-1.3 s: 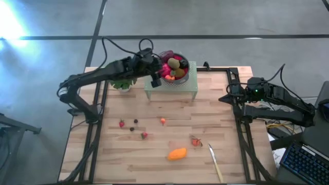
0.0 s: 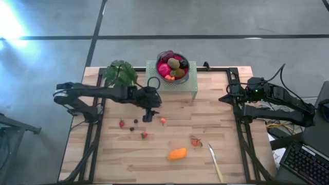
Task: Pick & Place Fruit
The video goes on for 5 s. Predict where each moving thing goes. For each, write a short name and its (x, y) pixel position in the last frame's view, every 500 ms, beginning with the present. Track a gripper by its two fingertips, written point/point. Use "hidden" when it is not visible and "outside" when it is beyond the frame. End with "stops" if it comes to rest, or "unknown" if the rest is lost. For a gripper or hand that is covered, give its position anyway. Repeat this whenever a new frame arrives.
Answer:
small orange-red fruit: (163, 121) (163, 121) (163, 121) (163, 121) (164, 119) (164, 117) (162, 93) (158, 66) (159, 60) (161, 63) (160, 64)
robot's left gripper: (160, 106)/(159, 113) (162, 111)/(161, 117) (163, 116)/(161, 122) (163, 118)/(162, 124) (164, 119)/(162, 124) (165, 119)/(164, 122) (164, 90)/(165, 94) (154, 59)/(156, 62) (159, 60)/(161, 63) (159, 61)/(162, 65) (158, 62)/(161, 67)

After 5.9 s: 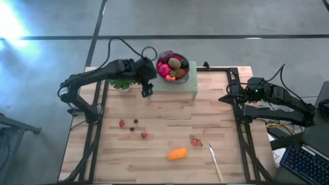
robot's left gripper: (151, 79)/(153, 86) (149, 110)/(149, 117) (146, 121)/(146, 129) (140, 123)/(141, 130) (136, 119)/(137, 125) (135, 118)/(136, 123) (136, 118)/(136, 123) (136, 118)/(136, 124) (136, 119)/(135, 122) (144, 113)/(144, 117) (162, 78)/(163, 82)

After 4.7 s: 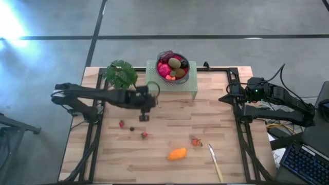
robot's left gripper: (152, 102)/(152, 106) (159, 63)/(161, 66) (159, 59)/(161, 61) (160, 60)/(162, 63) (160, 60)/(162, 63) (160, 60)/(162, 64) (158, 58)/(162, 64) (153, 72)/(155, 78) (143, 103)/(145, 109) (137, 121)/(138, 129) (131, 123)/(132, 129)

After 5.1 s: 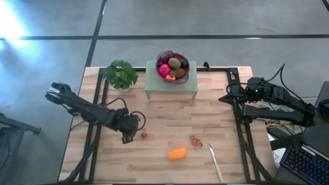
blackberry: hidden hidden hidden hidden hidden (157, 79) (160, 60) (160, 62) hidden hidden hidden
robot's left gripper: (131, 124)/(132, 131) (131, 126)/(132, 132) (132, 126)/(133, 131) (132, 127)/(133, 130) (145, 110)/(146, 114) (161, 72)/(163, 75) (159, 60)/(161, 62) (159, 59)/(161, 62) (159, 61)/(161, 64) (154, 66)/(156, 70) (140, 100)/(140, 104)

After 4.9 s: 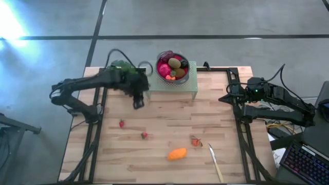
robot's left gripper: (142, 94)/(143, 98) (128, 116)/(129, 120) (119, 118)/(122, 122) (119, 120)/(123, 125) (119, 122)/(123, 127) (119, 122)/(124, 127) (121, 120)/(125, 125) (120, 121)/(124, 126) (125, 118)/(128, 122) (154, 98)/(156, 102) (157, 67)/(160, 70)

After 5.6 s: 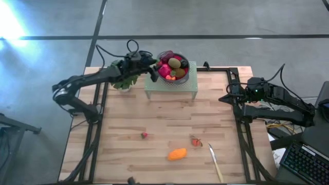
robot's left gripper: (159, 61)/(161, 65) (160, 60)/(163, 65) (160, 60)/(163, 65) (159, 58)/(163, 64) (159, 67)/(162, 75) (160, 109)/(158, 117) (155, 127)/(152, 135) (151, 130)/(149, 137) (144, 132)/(145, 139) stops

